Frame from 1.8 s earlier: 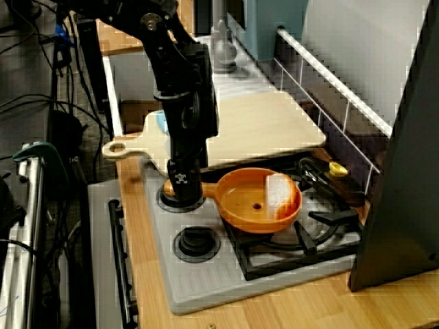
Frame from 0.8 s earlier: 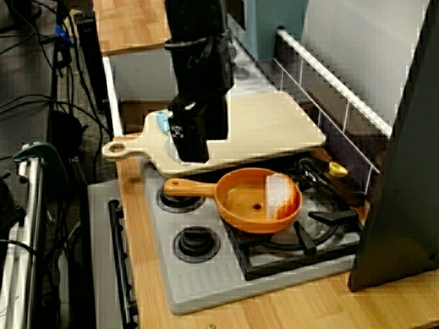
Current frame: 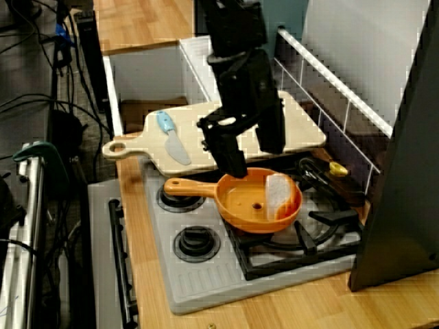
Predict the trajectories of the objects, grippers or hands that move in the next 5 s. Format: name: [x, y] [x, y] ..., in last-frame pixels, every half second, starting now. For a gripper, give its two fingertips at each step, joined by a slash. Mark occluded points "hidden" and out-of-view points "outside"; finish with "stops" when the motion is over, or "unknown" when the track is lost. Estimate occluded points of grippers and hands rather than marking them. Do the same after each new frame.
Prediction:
black robot gripper: [237, 175]/[274, 151] [247, 183]/[287, 164] [253, 194]/[294, 176] [255, 206]/[295, 187] [257, 208]/[296, 188] [250, 204]/[290, 185] [246, 193]/[286, 174] [246, 196]/[288, 177] [255, 197]/[297, 178] [264, 203]/[305, 184] [261, 213]/[303, 193]

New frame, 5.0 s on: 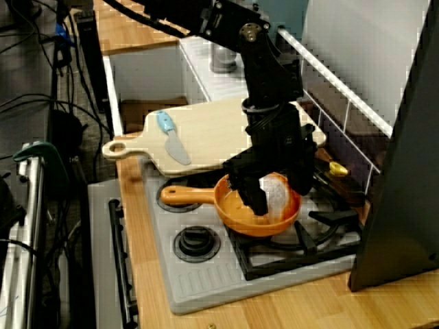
orange and white toy sushi: [276, 197] [272, 203] [270, 199] [265, 170] [257, 132] [243, 110] [233, 98] [231, 98] [228, 113] [228, 118] [228, 119]
black robot gripper: [261, 213]/[303, 193] [256, 222]/[292, 202] [253, 216]/[286, 196] [249, 187]/[280, 167] [241, 150]/[269, 128] [228, 127]/[249, 105] [221, 114]/[235, 91] [225, 114]/[231, 89] [227, 126]/[230, 98] [217, 128]/[221, 98] [199, 121]/[208, 98]

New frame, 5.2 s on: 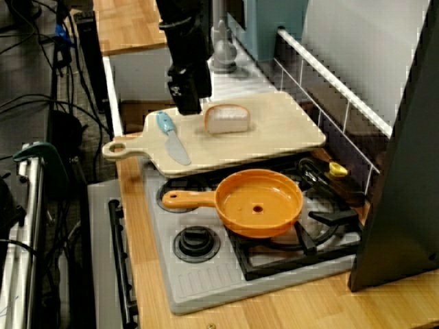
black robot gripper: [190, 113]/[203, 96] [180, 114]/[202, 98] [171, 115]/[200, 100] [163, 112]/[198, 99] [160, 114]/[198, 100] [155, 120]/[193, 106] [148, 126]/[186, 112] [149, 131]/[183, 115] [151, 130]/[185, 114] [152, 133]/[186, 115] [150, 137]/[182, 120]

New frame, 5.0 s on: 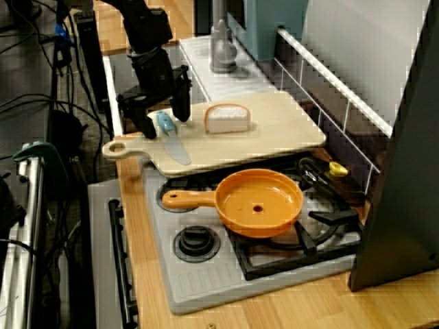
blue-handled toy knife: [173, 138] [173, 135] [173, 132] [175, 127] [180, 110] [191, 97] [194, 94] [197, 91] [200, 88] [200, 93] [200, 98]
black robot gripper: [150, 137]/[182, 120] [150, 133]/[177, 119] [151, 130]/[172, 119] [152, 124]/[169, 115] [156, 108]/[172, 99] [166, 98]/[181, 87] [169, 97]/[181, 84] [171, 96]/[182, 82] [174, 95]/[183, 80] [175, 101]/[184, 86] [177, 107]/[185, 91]

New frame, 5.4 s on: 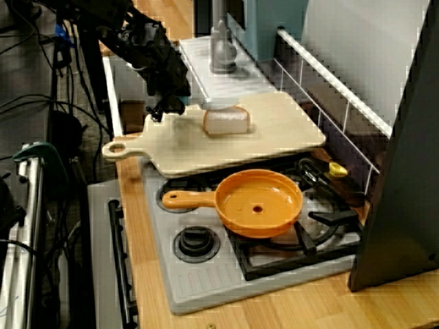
blue-handled toy knife: [200, 102] [200, 103] [199, 104] [198, 106] [197, 107] [194, 120] [185, 141] stops
black robot gripper: [178, 112]/[185, 95] [177, 112]/[185, 96] [175, 113]/[184, 97] [173, 114]/[183, 98] [171, 114]/[183, 99] [168, 125]/[180, 110] [161, 143]/[174, 128] [160, 143]/[179, 118] [159, 133]/[182, 109] [167, 125]/[186, 102] [175, 118]/[189, 95]

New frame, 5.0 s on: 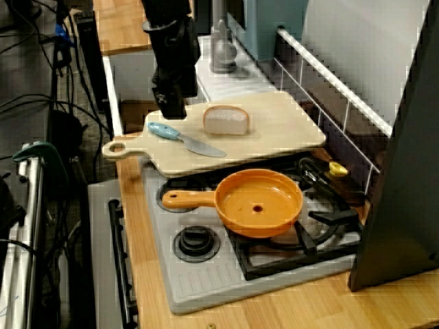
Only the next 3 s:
black robot gripper: [175, 118]/[189, 95] [190, 113]/[198, 90] [201, 114]/[206, 90] [208, 121]/[212, 96] [216, 133]/[219, 104] stops

